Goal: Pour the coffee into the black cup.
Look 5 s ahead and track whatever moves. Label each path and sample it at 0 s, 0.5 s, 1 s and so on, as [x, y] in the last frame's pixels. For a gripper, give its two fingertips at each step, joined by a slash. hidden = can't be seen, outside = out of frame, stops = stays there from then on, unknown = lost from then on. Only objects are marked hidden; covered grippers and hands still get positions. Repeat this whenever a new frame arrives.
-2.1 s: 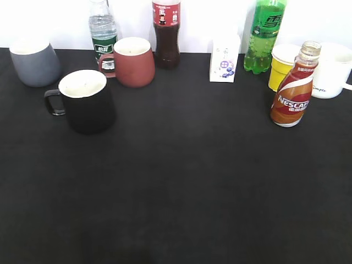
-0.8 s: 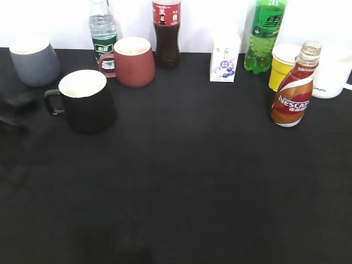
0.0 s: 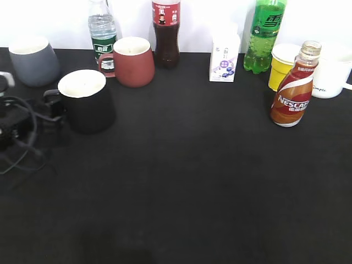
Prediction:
black mug: [85, 102] [87, 101] [85, 90] [88, 93] [90, 95] [92, 96] [93, 97] [123, 95] [189, 89] [204, 101] [205, 105]
Nescafe coffee bottle: [295, 88] [295, 88] [295, 88] [295, 88] [295, 88] [295, 88] [296, 86] [287, 62] [267, 11] stops
robot's left gripper: [37, 105]/[60, 106] [64, 89]/[66, 90] [66, 71]/[68, 72] [72, 74]/[74, 74] [73, 75]/[75, 75] [74, 75]/[76, 75] [74, 75]/[76, 75] [117, 64]/[119, 65] [174, 54]/[176, 55] [184, 71]/[186, 72] [188, 74]/[189, 75]
robot's right gripper: outside outside outside outside [350, 96]/outside [289, 119]/[319, 113] [274, 93]/[295, 87] [262, 46]/[286, 31] [238, 21]/outside [245, 24]/outside [245, 26]/outside

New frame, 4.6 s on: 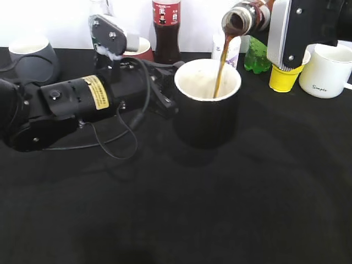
black mug: [205, 103] [205, 105] [206, 108] [162, 89] [119, 71] [97, 69] [89, 79] [82, 88] stops
Nescafe coffee bottle: [267, 10] [267, 9] [267, 8] [266, 8] [264, 9] [268, 19] [276, 36] [283, 53] [284, 70] [284, 79] [284, 79]
robot's left gripper: [186, 72]/[188, 73] [188, 74]/[190, 75] [187, 76]/[189, 77] [187, 80]/[189, 81] [143, 33]/[145, 33] [47, 46]/[49, 46] [53, 82]/[57, 81] [24, 93]/[37, 93] [31, 90]/[43, 91] [31, 86]/[44, 87] [31, 84]/[44, 86]
robot's right gripper: [245, 24]/outside [245, 26]/outside [246, 25]/outside [246, 25]/outside [230, 15]/outside [233, 14]/outside [233, 14]/outside [246, 35]/[271, 23] [269, 86]/[295, 83] [261, 86]/[287, 82] [266, 101]/[294, 97]

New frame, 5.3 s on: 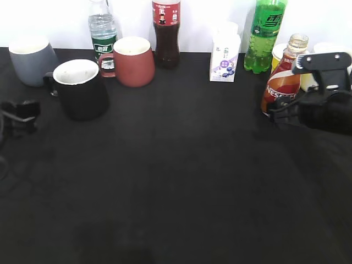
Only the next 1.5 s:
robot's left gripper: [24, 107]/[37, 107] outside outside outside
robot's right gripper: [272, 109]/[302, 105] [332, 111]/outside outside outside

